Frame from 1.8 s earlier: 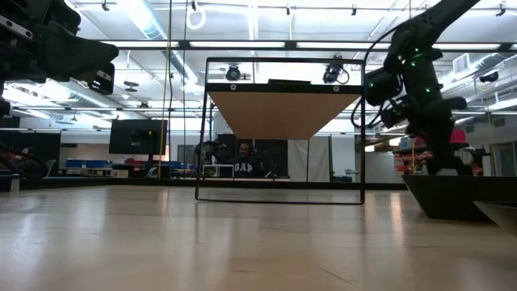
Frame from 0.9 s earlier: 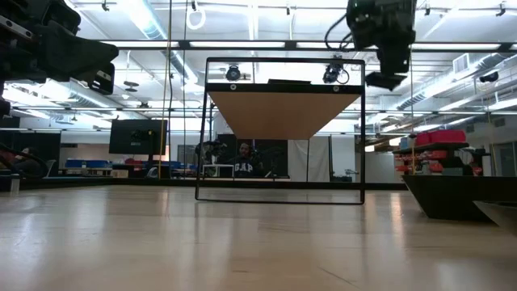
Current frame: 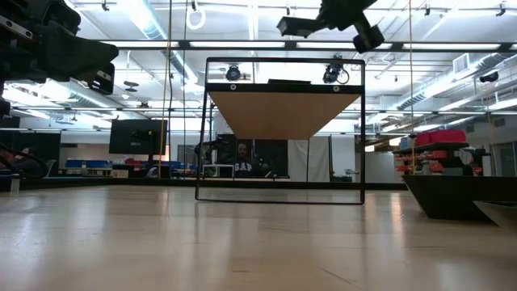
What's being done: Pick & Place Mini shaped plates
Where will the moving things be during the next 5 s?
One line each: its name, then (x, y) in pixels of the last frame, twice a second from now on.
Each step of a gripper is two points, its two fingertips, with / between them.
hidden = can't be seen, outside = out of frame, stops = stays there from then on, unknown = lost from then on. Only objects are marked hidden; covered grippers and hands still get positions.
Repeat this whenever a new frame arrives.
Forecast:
small black square dish: (298, 27) (288, 45) (290, 65) (288, 74) (286, 74) (287, 77) (288, 81) stops
robot's right gripper: (311, 31)/(311, 31) (303, 50)/(303, 50) (303, 70)/(303, 70) (303, 79)/(303, 79) (299, 79)/(299, 79) (296, 76)/(302, 83) (297, 54)/(307, 70) (342, 53)/(349, 70) (401, 91)/(406, 101) (451, 129)/(455, 136) (470, 159)/(473, 166)

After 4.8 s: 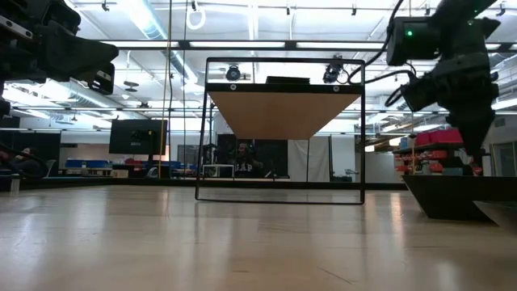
glossy black curved dish: hidden hidden hidden hidden hidden hidden (441, 155) (401, 108) (337, 61) (294, 58) (271, 75)
robot's right gripper: (472, 146)/(475, 152) (475, 175)/(475, 179) (473, 184)/(473, 187) (478, 185)/(480, 188) (479, 186)/(479, 187) (480, 180)/(480, 180) (450, 146)/(450, 146) (415, 95)/(415, 95) (345, 51)/(345, 51) (314, 54)/(314, 54) (293, 83)/(293, 83)

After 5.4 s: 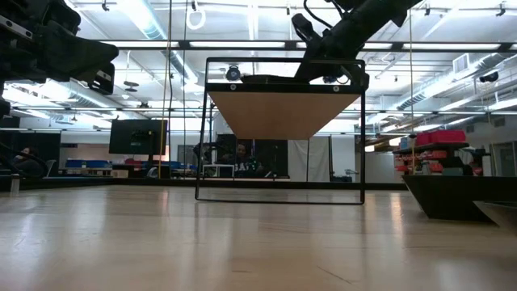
robot's right gripper: (292, 88)/(292, 88) (293, 89)/(293, 89) (292, 88)/(294, 90) (290, 71)/(300, 83) (322, 43)/(330, 56) (371, 63)/(374, 73) (431, 94)/(428, 105) (476, 134)/(458, 149) (464, 175)/(442, 182) (462, 200)/(450, 202) (457, 199)/(453, 200)

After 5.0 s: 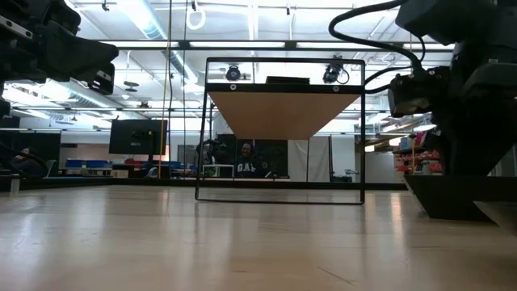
black angular bowl: (467, 197) (415, 131) (363, 65) (317, 17) (294, 10) (279, 44) (269, 74) hidden hidden hidden hidden
robot's right gripper: (457, 199)/(453, 200) (453, 171)/(453, 171) (417, 85)/(417, 85) (319, 35)/(319, 35) (297, 11)/(297, 11) (283, 61)/(283, 61) (272, 79)/(272, 79) (278, 106)/(278, 106) (283, 110)/(283, 110) stops

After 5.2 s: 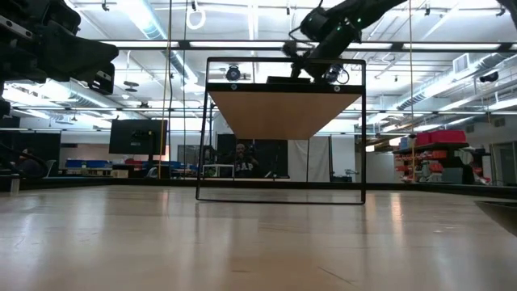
robot's right gripper: (283, 95)/(291, 102) (312, 83)/(320, 92) (382, 74)/(382, 85) (484, 110)/(474, 121) outside outside outside outside outside outside outside

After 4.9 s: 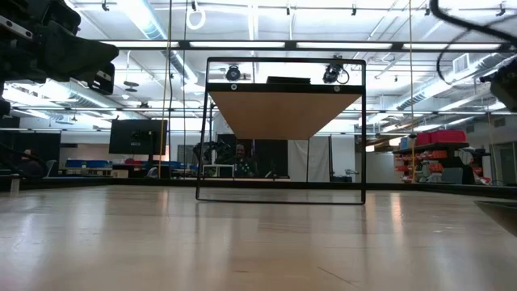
shallow black mini plate: hidden (493, 59) (367, 55) (312, 51) (280, 66) hidden hidden hidden hidden hidden hidden
robot's right gripper: outside outside (369, 57)/(369, 57) (323, 61)/(323, 61) (290, 68)/(290, 68) (281, 104)/(281, 104) (281, 106)/(281, 106) (281, 106)/(281, 106) (281, 107)/(281, 107) (278, 105)/(283, 109) (276, 84)/(286, 92)

